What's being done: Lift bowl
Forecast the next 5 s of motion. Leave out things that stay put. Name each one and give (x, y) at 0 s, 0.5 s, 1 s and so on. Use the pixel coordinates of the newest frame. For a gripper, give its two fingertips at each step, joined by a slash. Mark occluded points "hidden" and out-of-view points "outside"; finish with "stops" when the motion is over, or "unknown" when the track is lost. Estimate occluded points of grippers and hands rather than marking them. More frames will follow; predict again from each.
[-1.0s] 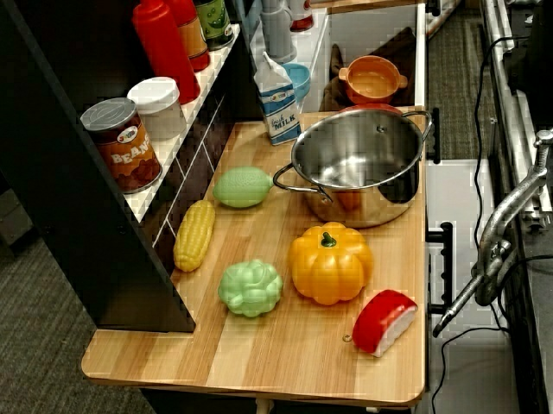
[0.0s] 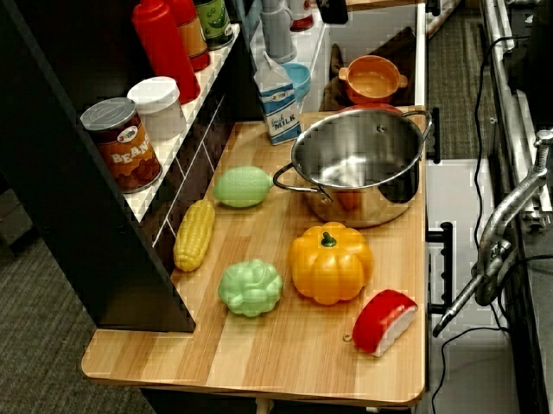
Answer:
light blue bowl: (288, 83) (288, 83) (288, 83) (288, 83) (288, 83) (288, 83) (289, 83) (290, 83) (291, 83) (300, 69) (308, 55)
black robot gripper: (335, 22)/(348, 0) (324, 38)/(340, 14) (306, 43)/(323, 19) (287, 45)/(305, 23) (287, 56)/(304, 33) (292, 68)/(306, 45) (294, 74)/(306, 56) (297, 79)/(305, 66) (300, 85)/(305, 77) (307, 65)/(311, 58) (314, 46)/(317, 39)

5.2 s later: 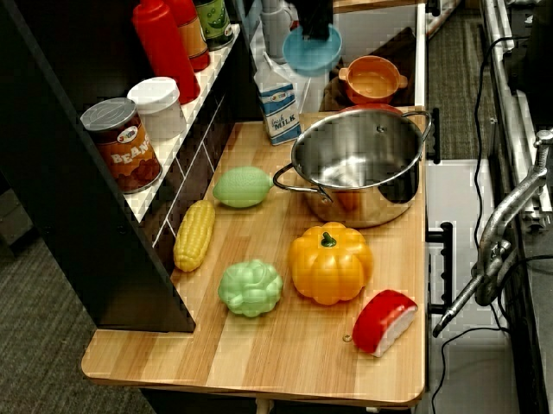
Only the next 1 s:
light blue bowl: (312, 50) (310, 21) (309, 3)

